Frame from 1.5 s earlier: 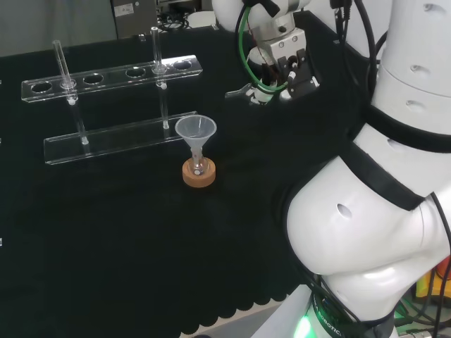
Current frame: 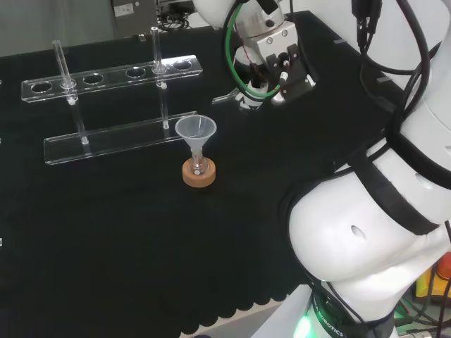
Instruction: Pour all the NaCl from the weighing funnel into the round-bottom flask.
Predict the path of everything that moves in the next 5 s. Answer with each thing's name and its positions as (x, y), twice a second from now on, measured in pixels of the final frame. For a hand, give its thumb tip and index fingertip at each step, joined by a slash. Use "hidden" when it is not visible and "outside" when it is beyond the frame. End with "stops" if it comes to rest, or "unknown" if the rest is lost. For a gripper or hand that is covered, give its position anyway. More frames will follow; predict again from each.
clear glass weighing funnel: (228, 97) (224, 103) (220, 110) (216, 115) stops
robot hand: (238, 96)/(233, 90) (234, 102)/(229, 96) (229, 107)/(224, 102) (225, 111)/(220, 106) (223, 111)/(218, 106) stops

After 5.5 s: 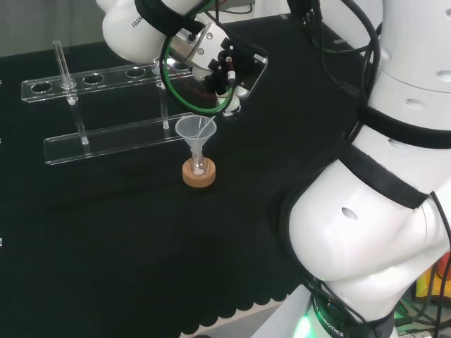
clear glass weighing funnel: (213, 115) (211, 115) (209, 115) (209, 115) (208, 115) (206, 115) (204, 115) (203, 115) (203, 115) (204, 114) (206, 111)
robot hand: (221, 108)/(215, 104) (218, 108)/(212, 104) (215, 107)/(209, 103) (215, 107)/(209, 103) (214, 107)/(207, 103) (211, 107)/(205, 103) (209, 107)/(203, 104) (207, 106)/(201, 104) (207, 106)/(201, 103) (210, 105)/(203, 101) (213, 103)/(207, 99)

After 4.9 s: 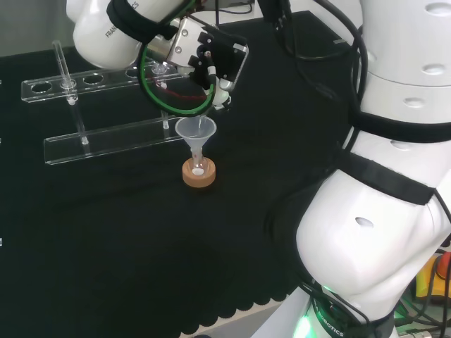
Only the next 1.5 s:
clear glass weighing funnel: (206, 112) (208, 108) (212, 102) (217, 98)
robot hand: (212, 104)/(206, 100) (216, 101)/(210, 97) (221, 97)/(215, 92) (226, 94)/(221, 89)

